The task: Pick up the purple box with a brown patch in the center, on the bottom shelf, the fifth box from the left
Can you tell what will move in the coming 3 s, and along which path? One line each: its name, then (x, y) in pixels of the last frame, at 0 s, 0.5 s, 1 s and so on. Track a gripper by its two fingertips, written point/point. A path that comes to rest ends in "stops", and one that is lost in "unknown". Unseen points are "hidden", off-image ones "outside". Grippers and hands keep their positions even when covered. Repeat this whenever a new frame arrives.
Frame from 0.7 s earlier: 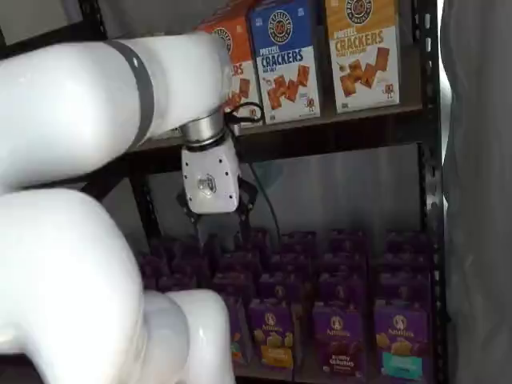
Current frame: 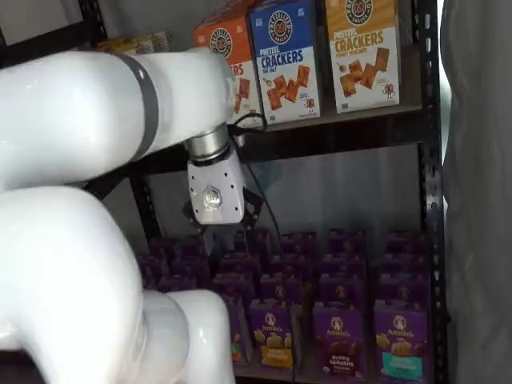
gripper: (212, 247)/(251, 246) (222, 266)/(260, 266) (237, 286)/(273, 287) (252, 303)/(287, 304) (268, 313)/(302, 312) (284, 319)/(316, 319) (296, 320)/(327, 320)

